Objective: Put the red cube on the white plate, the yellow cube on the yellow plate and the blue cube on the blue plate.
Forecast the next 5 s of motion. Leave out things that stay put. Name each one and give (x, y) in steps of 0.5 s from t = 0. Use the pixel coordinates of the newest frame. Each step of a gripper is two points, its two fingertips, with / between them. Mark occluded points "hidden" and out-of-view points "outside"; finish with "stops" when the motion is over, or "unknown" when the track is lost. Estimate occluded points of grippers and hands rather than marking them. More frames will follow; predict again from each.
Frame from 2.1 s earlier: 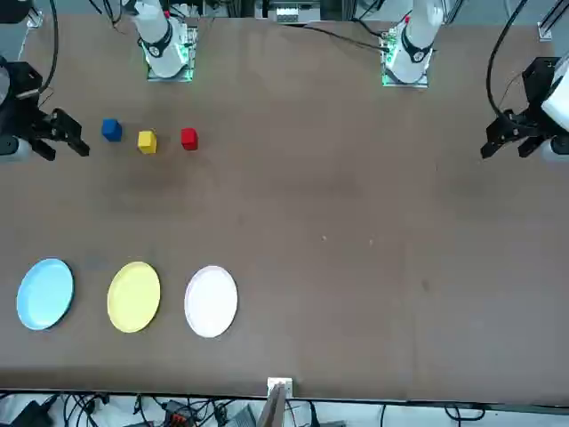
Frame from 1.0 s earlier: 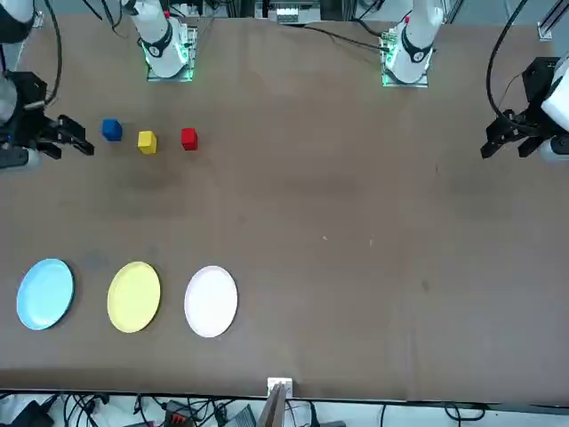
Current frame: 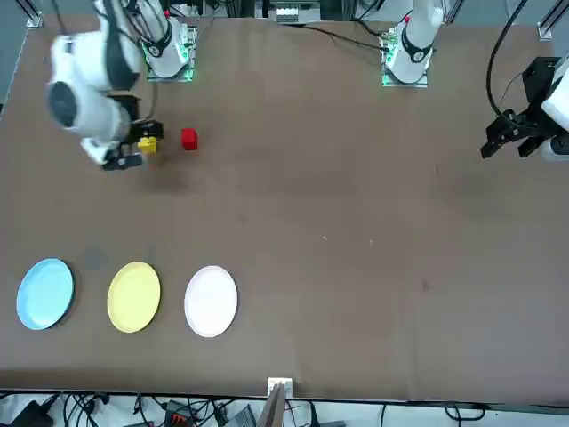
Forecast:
red cube: (189, 139) (189, 139) (189, 139) (189, 140) (188, 143) (186, 146) (179, 157) (156, 191) (174, 235) (192, 280) (203, 301)
left gripper: (163, 135)/(156, 130) (188, 135)/(185, 125) (195, 136)/(193, 124) (197, 139)/(196, 126) (196, 142)/(195, 130) (195, 146)/(195, 133) (190, 157)/(189, 145) (169, 192)/(166, 179) (186, 236)/(185, 221) (203, 279)/(203, 264) (214, 300)/(215, 284)

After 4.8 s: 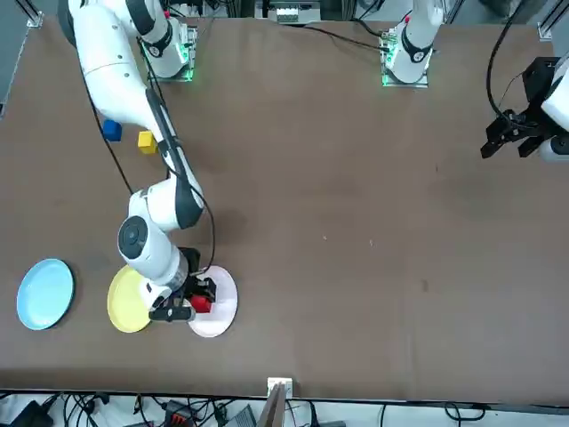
left gripper: (212, 301)/(212, 285) (217, 299)/(217, 283) (219, 300)/(219, 285) (210, 302)/(210, 285) (176, 290)/(175, 274) (131, 225)/(126, 215) (95, 185)/(93, 180) (115, 155)/(113, 149) (132, 138)/(129, 131) (144, 139)/(141, 130) (151, 141)/(149, 130)

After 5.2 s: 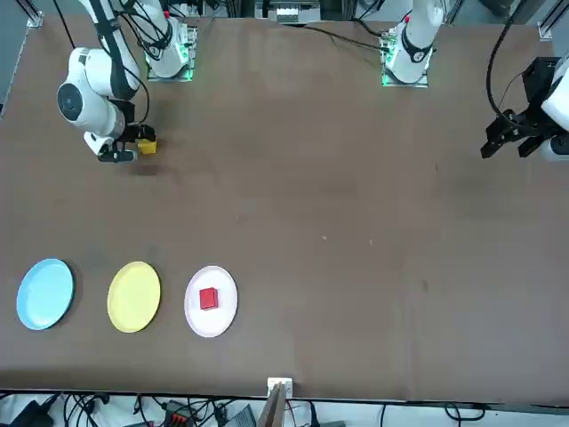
yellow cube: (147, 142) (147, 142) (145, 142) (139, 144) (118, 166) (96, 200) (93, 245) (110, 276) (122, 287) (130, 291) (132, 294)
left gripper: (154, 141)/(152, 129) (157, 142)/(156, 131) (156, 143)/(154, 131) (149, 143)/(148, 132) (130, 164)/(127, 153) (111, 197)/(106, 185) (109, 241)/(105, 230) (125, 273)/(122, 262) (136, 284)/(133, 274) (142, 288)/(140, 279) (142, 294)/(140, 285)

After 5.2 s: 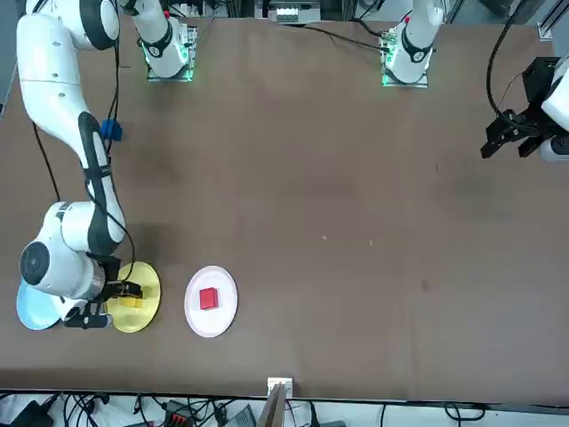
left gripper: (141, 297)/(140, 287) (114, 259)/(113, 250) (87, 221)/(86, 213) (60, 182)/(59, 176) (76, 157)/(72, 151) (91, 137)/(86, 130) (104, 132)/(99, 125) (117, 128)/(113, 120) (119, 127)/(113, 119) (120, 128)/(116, 120) (121, 130)/(117, 122)

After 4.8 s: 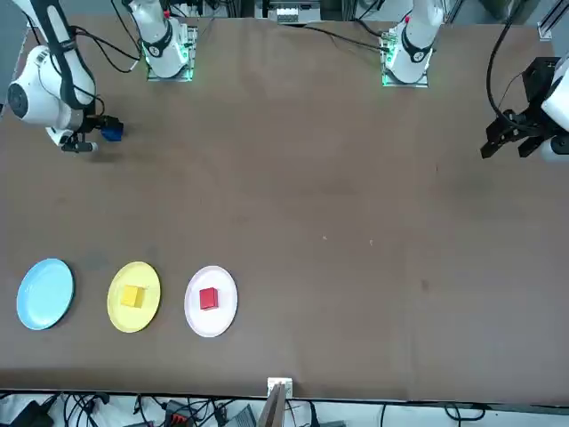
blue cube: (111, 130) (105, 130) (85, 139) (59, 182) (48, 225) (37, 268) (37, 281) (40, 283) stops
left gripper: (122, 130)/(119, 122) (116, 130)/(112, 121) (97, 138)/(93, 130) (74, 179)/(70, 172) (64, 222)/(60, 215) (53, 266)/(50, 258) (53, 278)/(50, 271) (55, 281)/(53, 273) (58, 283)/(55, 276) (44, 278)/(40, 270) (43, 260)/(37, 249)

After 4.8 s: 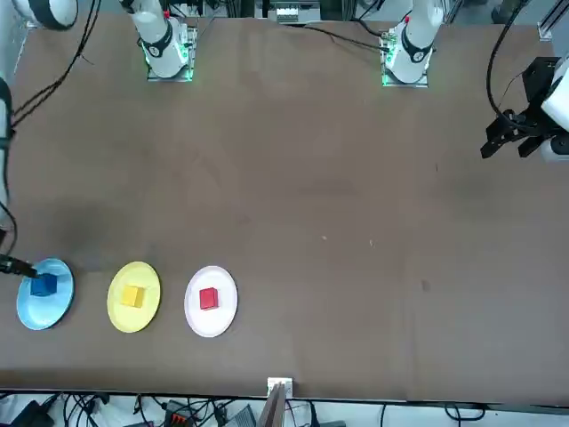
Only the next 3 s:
left gripper: (37, 276)/(33, 268) (48, 244)/(42, 230) (60, 207)/(36, 203) (71, 181)/(36, 182) (83, 162)/(48, 163) (83, 163)/(49, 161) (84, 156)/(50, 155)

